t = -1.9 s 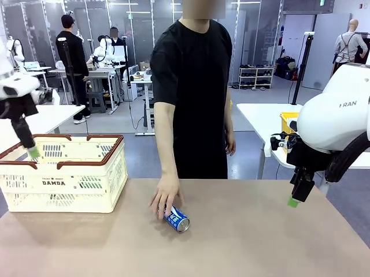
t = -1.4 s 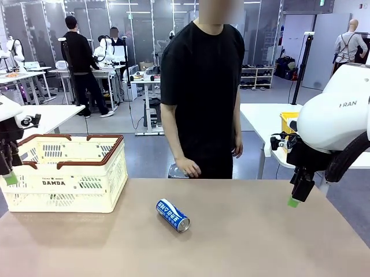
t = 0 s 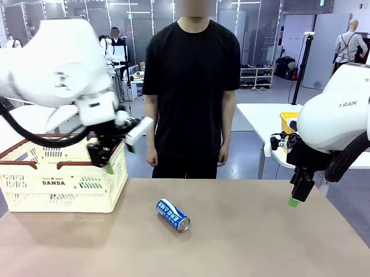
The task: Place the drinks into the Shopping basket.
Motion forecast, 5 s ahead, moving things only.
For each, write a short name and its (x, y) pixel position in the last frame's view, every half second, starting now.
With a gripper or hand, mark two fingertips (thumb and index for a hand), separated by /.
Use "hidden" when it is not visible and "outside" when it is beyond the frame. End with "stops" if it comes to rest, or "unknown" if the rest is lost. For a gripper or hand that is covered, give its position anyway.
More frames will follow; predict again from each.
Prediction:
hand on the left: (157, 164)/(154, 166) (152, 164)/(149, 167) (147, 164)/(144, 167) (142, 163)/(139, 167) (136, 163)/(133, 166) (133, 164)/(130, 167) stops
hand on the right: (219, 162)/(218, 166) (214, 162)/(214, 166) (209, 162)/(210, 166) (203, 161)/(204, 166) (197, 160)/(198, 165) (197, 158)/(197, 163) (198, 157)/(199, 162) (199, 157)/(200, 162) (198, 157)/(200, 162) (197, 157)/(199, 162) (195, 157)/(196, 162)
robot's left gripper: (113, 171)/(133, 152) (155, 182)/(177, 166) (161, 188)/(183, 175) (162, 188)/(184, 175) (160, 201)/(181, 188) (162, 217)/(181, 204) (163, 223)/(181, 210) (164, 222)/(182, 210) (168, 220)/(180, 212) (173, 218)/(175, 216) (170, 217)/(181, 208)

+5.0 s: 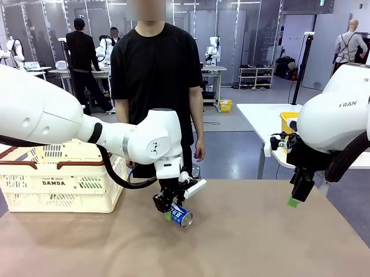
blue drink can: (175, 212) (172, 194) (170, 176) (167, 159) (163, 158) (124, 135) (87, 130) (85, 132) (84, 133) (87, 147) (89, 159)
hand on the left: (134, 164)/(131, 168) (136, 165)/(133, 168) (138, 165)/(135, 168) (140, 165)/(136, 168) (149, 166)/(146, 167) (158, 164)/(155, 167) (164, 166)/(161, 169) stops
hand on the right: (195, 157)/(196, 162) (197, 156)/(198, 161) (198, 155)/(199, 160) (200, 154)/(201, 159) (209, 155)/(210, 160) (217, 157)/(219, 162) (225, 161)/(226, 166) (225, 162)/(227, 167) stops
robot's left gripper: (170, 217)/(181, 208) (166, 190)/(179, 182) (160, 162)/(175, 155) (160, 163)/(175, 156) (156, 162)/(170, 155) (119, 140)/(129, 132) (86, 136)/(94, 129) (84, 136)/(91, 130) (84, 138)/(91, 131) (88, 153)/(95, 147) (89, 163)/(96, 158)

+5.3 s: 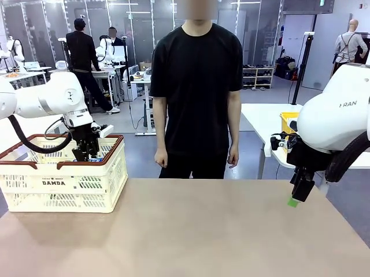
blue drink can: (90, 164) (93, 170) (95, 173) (95, 174) (95, 175) (94, 178) (93, 180) (92, 183) stops
robot's left gripper: (89, 169)/(96, 163) (94, 174)/(100, 167) (95, 177)/(101, 171) (96, 178)/(101, 171) (96, 178)/(101, 171) (91, 179)/(97, 172) (90, 184)/(96, 177) (90, 186)/(95, 179) (88, 187)/(93, 180) (87, 188)/(94, 179) (87, 185)/(94, 174)

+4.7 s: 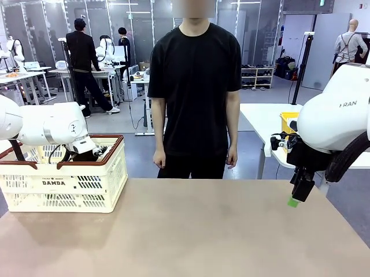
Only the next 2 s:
robot's left gripper: (86, 188)/(94, 177) (87, 180)/(94, 169) (82, 166)/(91, 155) (79, 156)/(88, 144) (76, 155)/(85, 141)

